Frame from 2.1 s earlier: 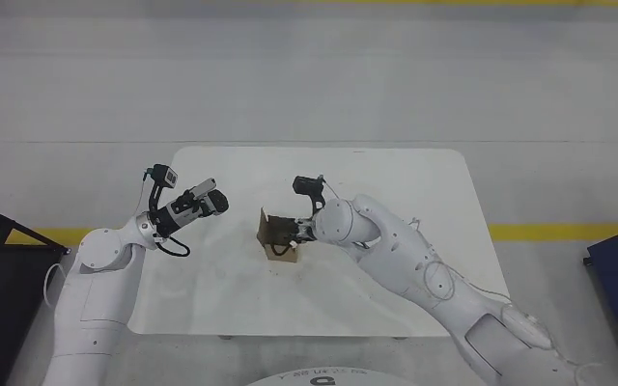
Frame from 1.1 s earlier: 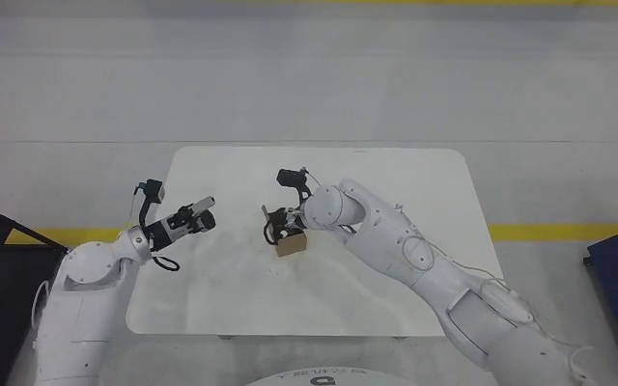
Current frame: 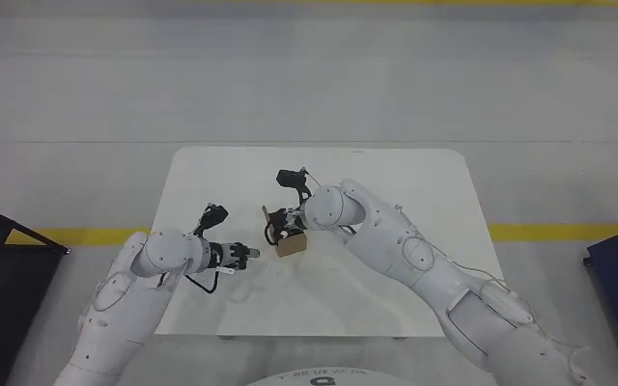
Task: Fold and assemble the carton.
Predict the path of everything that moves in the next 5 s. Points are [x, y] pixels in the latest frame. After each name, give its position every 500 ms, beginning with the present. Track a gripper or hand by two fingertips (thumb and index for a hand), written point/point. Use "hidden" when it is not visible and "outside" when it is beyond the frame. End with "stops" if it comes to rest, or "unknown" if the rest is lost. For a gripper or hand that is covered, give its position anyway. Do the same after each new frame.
robot's left gripper: [245, 258]/[263, 252] [262, 244]/[263, 244] [261, 241]/[262, 241] [260, 238]/[260, 238] [236, 228]/[236, 228] [212, 224]/[226, 208] stops
robot's right gripper: [277, 225]/[277, 225] [279, 225]/[280, 225] [291, 230]/[291, 230] [303, 231]/[303, 232] [289, 232]/[289, 232] [289, 234]/[290, 234] [287, 238]/[287, 238] [288, 241]/[289, 241] [286, 238]/[286, 238] [268, 223]/[269, 223] [287, 229]/[287, 229]

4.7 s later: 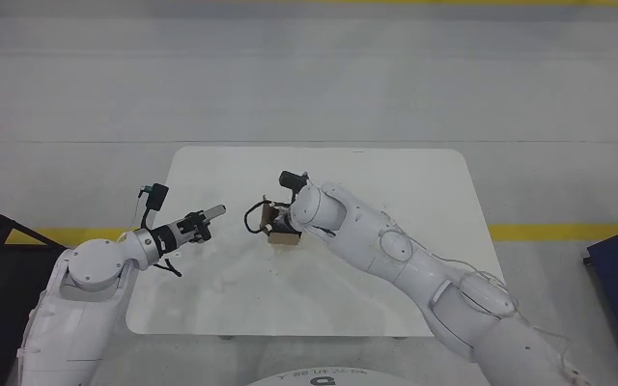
small brown cardboard carton: [282, 224] [299, 229] [299, 230] stops
robot's left gripper: [207, 227]/[225, 207] [235, 228]/[263, 220] [246, 221]/[279, 207] [235, 216]/[256, 199] [236, 218]/[262, 199] [242, 218]/[273, 201] stops
robot's right gripper: [275, 224]/[276, 224] [289, 230]/[289, 231] [290, 232]/[290, 232] [288, 234]/[288, 234] [286, 223]/[286, 223] [300, 233]/[300, 233] [304, 239]/[304, 239] [296, 227]/[297, 227] [300, 243]/[300, 243] [298, 240]/[299, 240] [300, 237]/[300, 237]

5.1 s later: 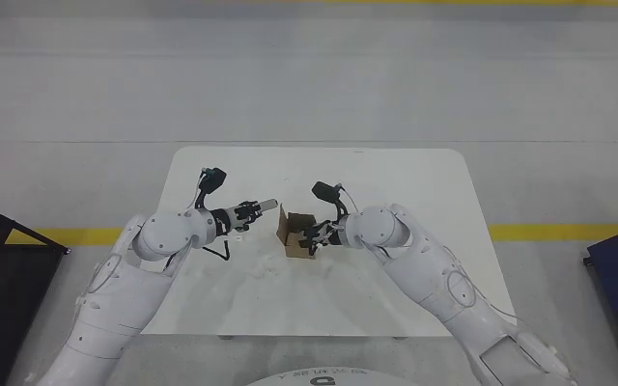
robot's left gripper: [246, 218]/[278, 201] [245, 218]/[278, 201] [249, 220]/[282, 204] [249, 220]/[280, 203] [248, 220]/[280, 204] [248, 220]/[280, 203] [248, 219]/[281, 203] [248, 219]/[281, 203] [249, 221]/[282, 204] [229, 230]/[267, 211] [246, 223]/[282, 206]
robot's right gripper: [298, 236]/[298, 236] [298, 234]/[299, 234] [291, 231]/[291, 231] [295, 209]/[295, 209] [293, 218]/[293, 218] [293, 205]/[294, 206] [293, 208]/[294, 209] [294, 217]/[294, 217] stops

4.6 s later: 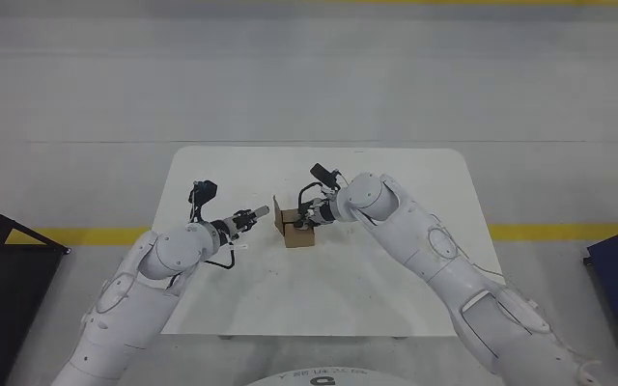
robot's left gripper: [234, 227]/[270, 207] [247, 223]/[285, 207] [253, 217]/[285, 205] [270, 209]/[271, 208] [270, 210]/[271, 209] [240, 217]/[268, 203] [248, 213]/[265, 205] [252, 211]/[271, 202] [265, 207]/[269, 206] [266, 207]/[267, 207] [230, 217]/[266, 199]

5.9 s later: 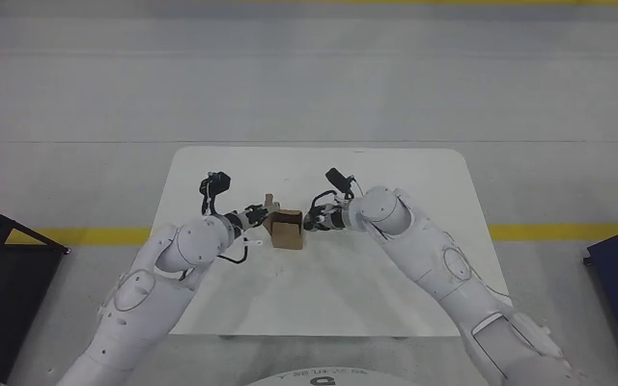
robot's left gripper: [239, 219]/[281, 204] [255, 208]/[301, 197] [268, 200]/[316, 193] [240, 205]/[281, 185] [219, 233]/[260, 212] [236, 223]/[282, 210] stops
robot's right gripper: [303, 219]/[303, 219] [299, 220]/[299, 221] [299, 220]/[299, 220] [298, 220]/[298, 220] [298, 221]/[298, 221] [297, 221]/[297, 221] [300, 219]/[300, 219] [300, 220]/[306, 224] [295, 221]/[308, 228] [298, 224]/[308, 230] [294, 228]/[305, 232]

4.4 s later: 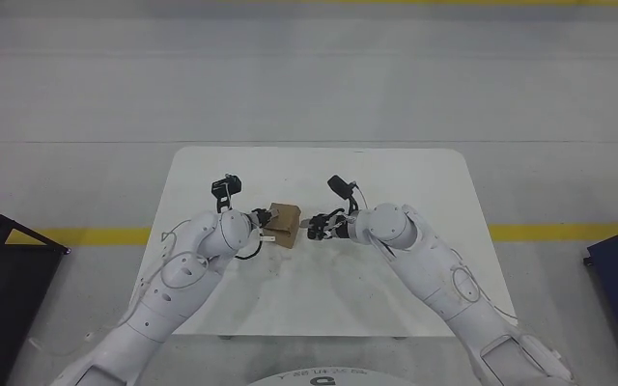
robot's left gripper: [234, 224]/[280, 210] [235, 223]/[281, 210] [235, 222]/[281, 209] [236, 223]/[282, 210] [236, 224]/[282, 211] [236, 224]/[282, 211] [236, 223]/[282, 210] [236, 223]/[282, 210] [215, 224]/[259, 204] [254, 222]/[274, 218] [228, 218]/[249, 208]
robot's right gripper: [298, 222]/[309, 228] [294, 229]/[305, 233] [290, 226]/[302, 231] [289, 224]/[300, 229] [292, 223]/[303, 228] [290, 219]/[302, 225] stops

